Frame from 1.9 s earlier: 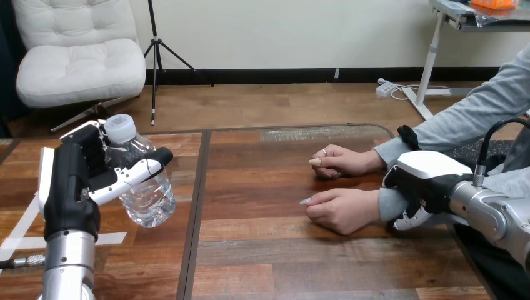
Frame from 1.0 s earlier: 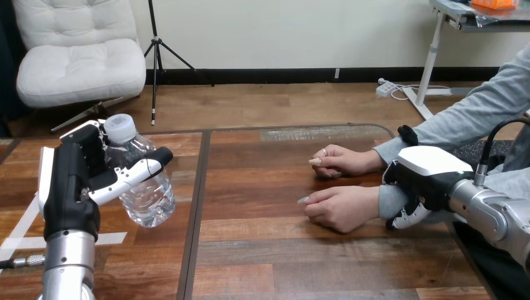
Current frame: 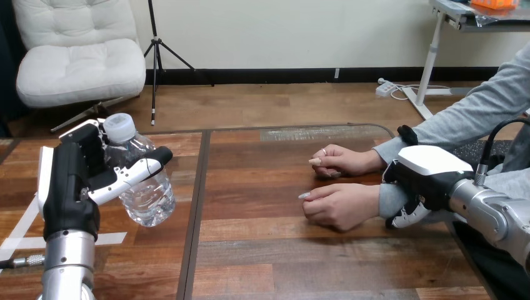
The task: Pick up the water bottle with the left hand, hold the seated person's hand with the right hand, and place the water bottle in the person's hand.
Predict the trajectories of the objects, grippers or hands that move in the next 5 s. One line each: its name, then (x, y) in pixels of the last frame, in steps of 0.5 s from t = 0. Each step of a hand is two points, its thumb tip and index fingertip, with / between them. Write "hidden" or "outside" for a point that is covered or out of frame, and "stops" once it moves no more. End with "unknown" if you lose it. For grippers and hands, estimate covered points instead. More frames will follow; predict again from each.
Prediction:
clear water bottle: (139, 173) (139, 173) (139, 173) (139, 173) (139, 174) (140, 174) (141, 175) (145, 174) (152, 167) (163, 165) (171, 164)
left robot hand: (169, 152)/(121, 129) (169, 152)/(121, 129) (169, 152)/(121, 129) (170, 152)/(121, 129) (170, 153)/(121, 130) (170, 153)/(122, 130) (171, 154)/(123, 131) (175, 155)/(129, 131) (182, 149)/(138, 125) (192, 147)/(150, 123) (199, 145)/(159, 123)
right robot hand: (388, 224)/(385, 180) (388, 224)/(385, 180) (387, 222)/(385, 178) (385, 217)/(383, 173) (383, 214)/(382, 170) (380, 211)/(381, 166) (377, 206)/(380, 161) (374, 201)/(378, 156) (371, 198)/(376, 153) stops
human hand on the left: (301, 196)/(304, 207) (301, 195)/(301, 205) (300, 193)/(298, 202) (299, 189)/(294, 196) (297, 185)/(291, 193) (295, 180)/(288, 188) (292, 174)/(284, 182) (289, 168)/(280, 177) (287, 166)/(274, 179) (285, 164)/(271, 183) (284, 163)/(270, 186)

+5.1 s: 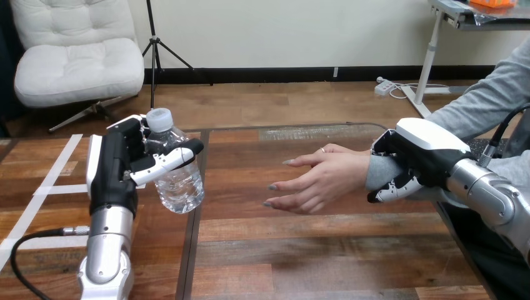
clear water bottle: (173, 163) (183, 160) (193, 158) (207, 153) (220, 148) (233, 146) (240, 148) (244, 149) stops
left robot hand: (200, 145)/(161, 123) (208, 141)/(170, 121) (219, 139)/(182, 119) (232, 134)/(196, 115) (247, 130)/(211, 109) (259, 129)/(225, 106) (268, 132)/(233, 108) (272, 133)/(237, 109) (276, 135)/(242, 110) stops
right robot hand: (370, 197)/(373, 152) (369, 198)/(373, 152) (369, 197)/(372, 152) (368, 197)/(371, 151) (367, 195)/(370, 149) (365, 194)/(369, 148) (363, 193)/(367, 148) (361, 192)/(364, 147) (358, 191)/(362, 146) (352, 189)/(356, 144) (344, 188)/(348, 142)
human hand on the left: (284, 162)/(270, 186) (283, 161)/(269, 191) (283, 157)/(267, 190) (282, 155)/(266, 189) (281, 153)/(265, 187) (280, 151)/(265, 186) (278, 152)/(264, 187) (276, 154)/(263, 187) (274, 157)/(262, 187) (269, 155)/(257, 184) (264, 153)/(248, 181)

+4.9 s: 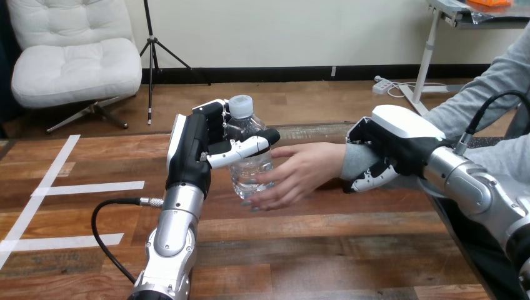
clear water bottle: (248, 150) (248, 150) (249, 150) (250, 150) (250, 150) (252, 150) (254, 151) (256, 150) (258, 149) stops
left robot hand: (276, 135)/(242, 110) (277, 135)/(243, 110) (278, 135)/(243, 110) (279, 135)/(244, 110) (280, 134)/(245, 110) (282, 135)/(247, 111) (284, 135)/(249, 111) (286, 135)/(251, 111) (288, 133)/(253, 109) (291, 132)/(256, 108) (293, 134)/(263, 106)
right robot hand: (345, 187)/(349, 142) (340, 190)/(343, 143) (336, 191)/(339, 145) stops
human hand on the left: (265, 153)/(251, 180) (262, 154)/(238, 184) (261, 155)/(234, 184) (261, 156)/(232, 184) (261, 157)/(232, 184) (261, 157)/(234, 181) (262, 157)/(237, 179) (262, 157)/(239, 177) (262, 156)/(241, 176) stops

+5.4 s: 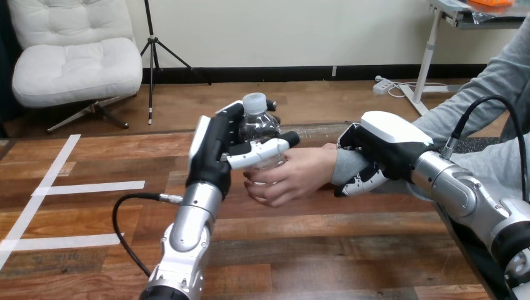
clear water bottle: (261, 147) (265, 143) (265, 142) (266, 142) (265, 144) (267, 150) (270, 155) (270, 157) stops
left robot hand: (296, 138)/(272, 105) (304, 128)/(274, 94) (287, 111)/(268, 84) (271, 93)/(261, 75) (254, 81)/(250, 67) (233, 81)/(232, 69) (221, 87)/(220, 76) (219, 89)/(218, 78) (220, 86)/(219, 74) (218, 86)/(218, 74) (207, 93)/(210, 79)
right robot hand: (337, 191)/(340, 147) (338, 191)/(340, 147) (338, 191)/(340, 147) (338, 191)/(340, 147) (338, 192)/(340, 148) (333, 194)/(336, 152) (323, 189)/(329, 150) (315, 179)/(324, 146) (313, 172)/(322, 146) (316, 158)/(321, 135) (329, 123)/(321, 99)
human hand on the left: (263, 154)/(244, 173) (265, 152)/(246, 170) (265, 152)/(246, 169) (266, 152)/(246, 168) (266, 153)/(246, 170) (268, 157)/(249, 173) (272, 160)/(253, 176) (274, 162)/(254, 178) (273, 162)/(253, 179) stops

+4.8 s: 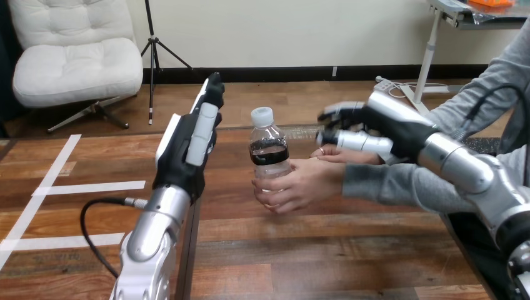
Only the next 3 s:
clear water bottle: (269, 160) (270, 163) (275, 167) (278, 170) (282, 172) (292, 172) (304, 172)
left robot hand: (215, 88)/(216, 75) (195, 102)/(200, 85) (162, 115)/(174, 94) (151, 136)/(166, 110) (142, 156)/(161, 126) (153, 174)/(174, 136) (166, 165)/(190, 123)
right robot hand: (320, 137)/(320, 117) (344, 103)/(323, 73) (358, 89)/(323, 74) (366, 121)/(319, 99) (376, 150)/(316, 123) (387, 158)/(323, 127) (398, 149)/(326, 112)
human hand on the left: (272, 163)/(253, 181) (274, 167)/(254, 185) (278, 171)/(258, 189) (281, 173)/(262, 191) (285, 176)/(266, 193) (295, 175)/(274, 191) (306, 176)/(283, 190)

